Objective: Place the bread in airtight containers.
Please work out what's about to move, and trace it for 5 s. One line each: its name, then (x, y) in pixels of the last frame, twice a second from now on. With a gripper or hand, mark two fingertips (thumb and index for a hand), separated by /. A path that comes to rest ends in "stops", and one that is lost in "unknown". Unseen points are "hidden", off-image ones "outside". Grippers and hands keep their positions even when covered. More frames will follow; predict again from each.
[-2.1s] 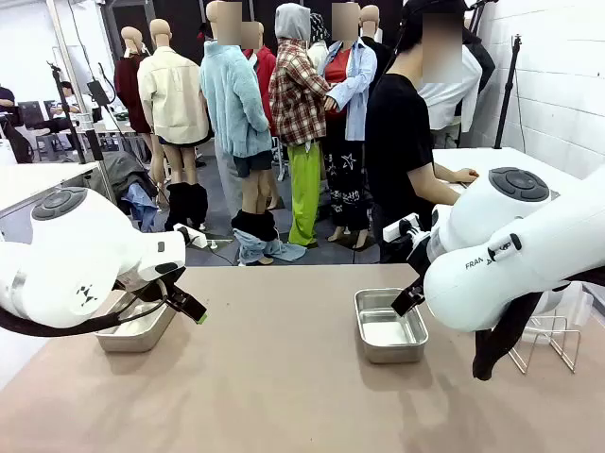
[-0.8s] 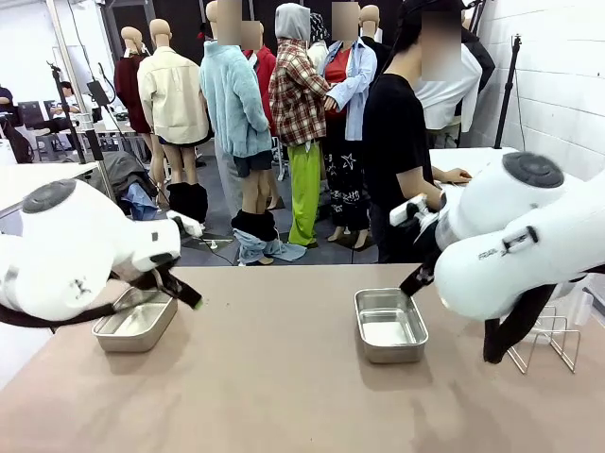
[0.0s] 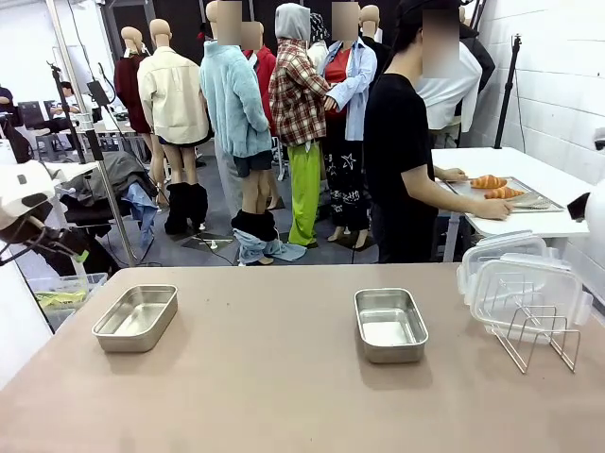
metal baking tray: (502, 194) (492, 194) (482, 194) (473, 193) (444, 194) (397, 200) (352, 213) (325, 227) (305, 238) (289, 246) (284, 250)
golden croissant: (504, 193) (493, 191) (477, 190) (460, 190) (428, 191) (378, 198) (334, 210) (307, 223) (285, 233) (268, 242) (263, 246)
golden croissant: (489, 182) (478, 181) (478, 181) (480, 181) (460, 183) (417, 191) (382, 208) (362, 224) (347, 234) (334, 242) (329, 245)
metal tongs: (525, 202) (513, 201) (486, 200) (455, 199) (413, 199) (355, 200) (303, 208) (270, 218) (245, 230) (225, 238) (219, 241)
hand on the left: (513, 205)/(506, 216) (499, 206)/(492, 216) (469, 204)/(460, 213) (435, 201)/(425, 210) (392, 198)/(381, 207) (337, 198)/(328, 207) (292, 204)/(284, 210) (264, 213)/(256, 218) (242, 222)/(232, 227) (222, 230)/(212, 235) (215, 233)/(205, 238)
hand on the right: (461, 178)/(467, 176) (456, 175)/(461, 173) (461, 174)/(468, 172) (469, 173)/(477, 171) (455, 174)/(465, 174) (422, 182)/(432, 182) (398, 201)/(410, 203) (386, 214)/(399, 221) (376, 221)/(389, 230) (364, 226)/(377, 235) (359, 229)/(372, 237)
robot's left gripper: (83, 257)/(44, 247) (89, 269)/(51, 262) stops
robot's right gripper: outside/(574, 216) outside/(588, 223) stops

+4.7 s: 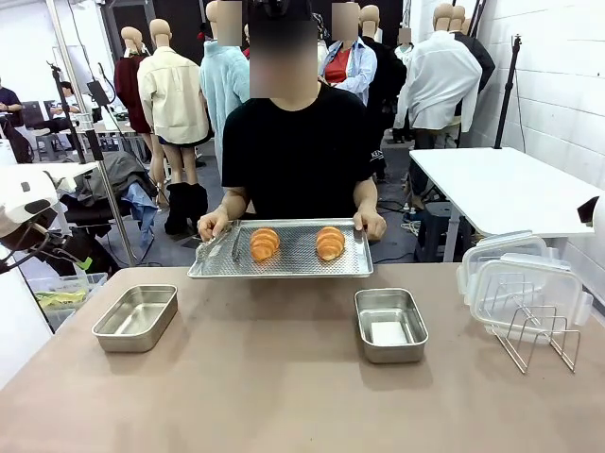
metal baking tray: (285, 248) (283, 251) (288, 250) (306, 245) (323, 238) (328, 233) (324, 231) stops
golden croissant: (264, 244) (263, 246) (268, 245) (284, 239) (301, 232) (307, 228) (303, 226) stops
golden croissant: (330, 243) (329, 245) (335, 245) (350, 241) (365, 234) (369, 229) (365, 228) stops
metal tongs: (220, 241) (219, 242) (224, 240) (242, 234) (259, 227) (264, 223) (261, 222) stops
hand on the left: (216, 232)/(206, 237) (214, 234)/(204, 239) (220, 233)/(210, 237) (237, 227)/(227, 232) (254, 222)/(245, 227) (260, 219)/(250, 224) (257, 217)/(247, 222) stops
hand on the right: (359, 227)/(372, 236) (359, 229)/(372, 238) (364, 230)/(378, 238) (378, 227)/(391, 235) (392, 225)/(405, 231) (397, 223)/(409, 229) (394, 222)/(405, 228) (389, 221)/(401, 226) stops
robot's left gripper: (86, 266)/(47, 258) (86, 266)/(47, 258) (86, 266)/(47, 258) (96, 258)/(58, 250) (118, 234)/(77, 227) (94, 249)/(49, 242) (96, 255)/(52, 249) (120, 289)/(81, 286) (130, 298)/(91, 297) (134, 301)/(97, 301) (137, 302)/(100, 302)
robot's right gripper: outside/(589, 222) outside/(589, 222) outside/(589, 222) outside/(555, 190) (525, 152)/(479, 164) (489, 199)/(444, 215) (481, 208)/(437, 222) (451, 255)/(409, 267) (431, 310)/(390, 319) (436, 313)/(395, 319) (439, 313)/(398, 318)

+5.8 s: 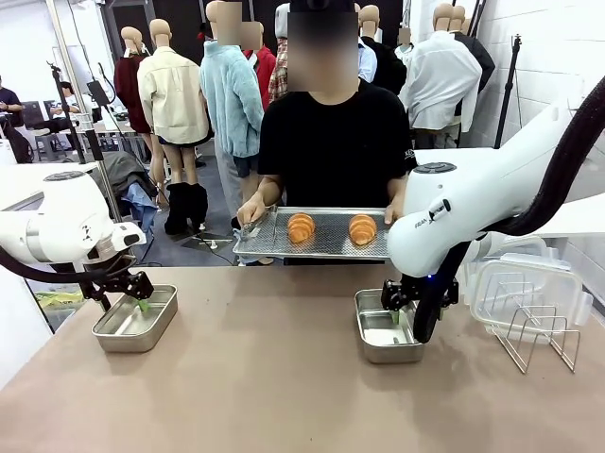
stainless steel container: (136, 318) (136, 318) (136, 318) (136, 318) (136, 318) (136, 316) (136, 310) (138, 285) (151, 280) (159, 282) (159, 284)
stainless steel container: (390, 326) (390, 326) (389, 327) (389, 327) (389, 327) (389, 327) (389, 327) (400, 296) (415, 280) stops
metal tongs: (259, 224) (258, 225) (257, 224) (256, 222) (254, 219) (252, 218) (251, 217) (253, 216) (253, 215) (255, 220) (270, 218)
hand on the left: (253, 218)/(245, 224) (252, 219)/(244, 225) (252, 218)/(244, 224) (251, 216)/(243, 222) (249, 214)/(240, 218) (247, 211)/(238, 216) (247, 210)/(237, 215) (248, 209)/(239, 214) (255, 203)/(241, 208) (268, 205)/(246, 208) (281, 209)/(259, 213)
hand on the right: (388, 222)/(400, 227) (386, 223)/(398, 228) (384, 224)/(397, 228) (385, 220)/(397, 226) (387, 216)/(397, 223) (387, 213)/(397, 221) (389, 210)/(397, 219) (389, 209)/(397, 218) (389, 209)/(395, 220) (387, 213)/(392, 223) (387, 216)/(392, 226)
robot's left gripper: (144, 311)/(110, 311) (138, 313)/(112, 313) (129, 312)/(119, 312) (124, 312)/(123, 312) (124, 312)/(122, 312) (124, 312)/(122, 312) (123, 305)/(121, 305) (119, 278)/(117, 278) (141, 277)/(139, 277) (145, 281)/(143, 281) (145, 281)/(143, 282)
robot's right gripper: (436, 320)/(395, 322) (428, 321)/(399, 322) (415, 322)/(407, 322) (412, 321)/(410, 321) (412, 321)/(410, 321) (412, 321)/(410, 321) (412, 320)/(410, 320) (423, 290)/(420, 290) (440, 281)/(438, 281) stops

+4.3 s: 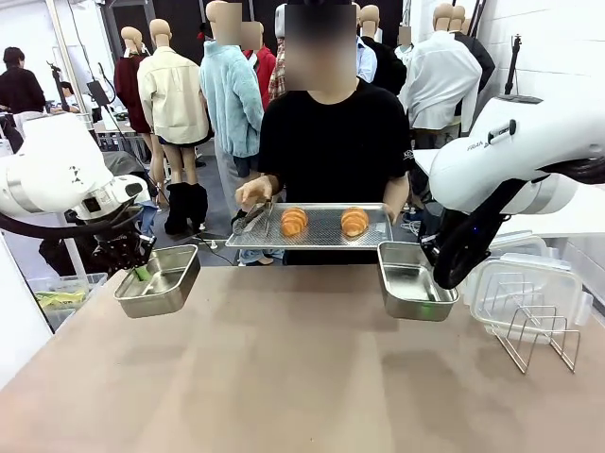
metal baking tray: (314, 226) (314, 232) (316, 239) (315, 240) stops
golden croissant: (293, 222) (293, 229) (294, 236) (293, 234) (219, 217) (164, 261) (165, 266) (168, 270) (173, 272) stops
golden croissant: (354, 222) (354, 227) (356, 232) (355, 233) (353, 236) (354, 233) (354, 232) (355, 231) (357, 232) (357, 233) (353, 234)
metal tongs: (253, 217) (258, 224) (287, 209) (289, 215) (220, 210) (181, 239) (184, 240) (183, 238) (193, 214) (259, 214) (274, 231)
hand on the left: (266, 198)/(245, 203) (272, 216)/(249, 215) (294, 199)/(274, 209) (292, 205)/(275, 212) (237, 205)/(216, 203) (206, 226)/(182, 227) (205, 224)/(182, 228) (204, 218)/(180, 227) (214, 197)/(193, 205) (263, 204)/(249, 216) (276, 219)/(261, 229)

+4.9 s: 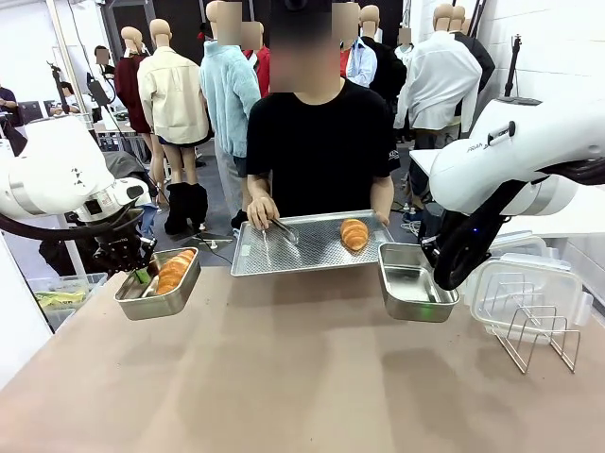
stainless steel container: (159, 284) (159, 284) (159, 284) (159, 284) (159, 284) (160, 287) (159, 312) (155, 326) (155, 330) stops
golden croissant: (174, 273) (174, 273) (174, 273) (174, 273) (174, 273) (175, 277) (174, 303) (171, 318) (171, 323) stops
metal tongs: (275, 230) (270, 233) (267, 234) (271, 231) (286, 228) (286, 228) (286, 227) stops
hand on the left: (277, 218)/(262, 228) (271, 220)/(256, 231) (269, 221)/(252, 233) (276, 218)/(256, 231) (292, 216)/(271, 230) (294, 217)/(271, 231) stops
hand on the right: (381, 217)/(388, 226) (374, 218)/(381, 227) (372, 219)/(378, 228) (378, 219)/(385, 228) (391, 219)/(398, 227) stops
robot's left gripper: (145, 281)/(143, 282) (145, 281)/(143, 282) (145, 281)/(143, 282) (145, 281)/(143, 282) (145, 281)/(143, 282) (146, 282)/(145, 282) (147, 311)/(145, 311) (137, 319)/(135, 319) (140, 323)/(138, 323) (148, 319)/(135, 320) (144, 294)/(114, 296)

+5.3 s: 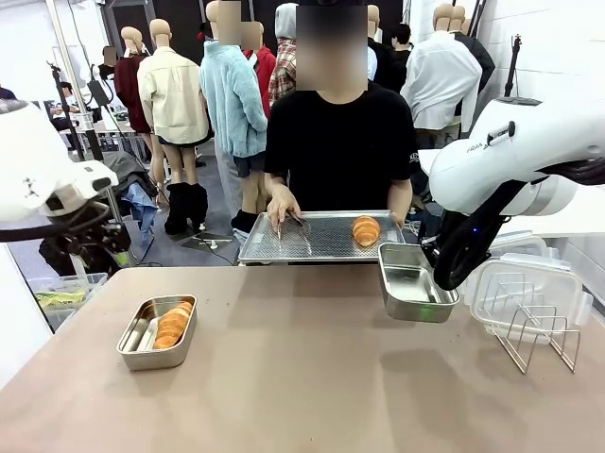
metal baking tray: (323, 236) (327, 236) (336, 239) (332, 239) (330, 242) (332, 243) (338, 243) (340, 243) (340, 243) (327, 244) (312, 245)
golden croissant: (366, 230) (370, 230) (378, 235) (375, 235) (373, 233) (381, 229) (391, 225) (410, 273) (415, 274) stops
metal tongs: (289, 222) (294, 221) (301, 223) (316, 216) (342, 215) (354, 215) (363, 209) (380, 225) (334, 210) (311, 217) (301, 229)
hand on the left: (300, 215)/(276, 229) (304, 214)/(281, 225) (312, 216)/(287, 223) (324, 208)/(306, 222) (344, 205)/(333, 223) (350, 204)/(342, 223) (357, 196)/(347, 220) (372, 210)/(360, 232) (333, 198)/(321, 220) (312, 207)/(298, 225) (301, 218)/(286, 233)
hand on the right: (395, 216)/(402, 226) (400, 217)/(406, 226) (410, 221)/(416, 230) (406, 220)/(412, 230) (399, 220)/(406, 228) (398, 218)/(405, 225) (399, 214)/(407, 222) (401, 214)/(409, 223) (402, 216)/(410, 224) (392, 217)/(400, 225) (378, 218)/(386, 226)
robot's left gripper: (125, 266)/(93, 267) (109, 246)/(76, 247) (111, 250)/(78, 251) stops

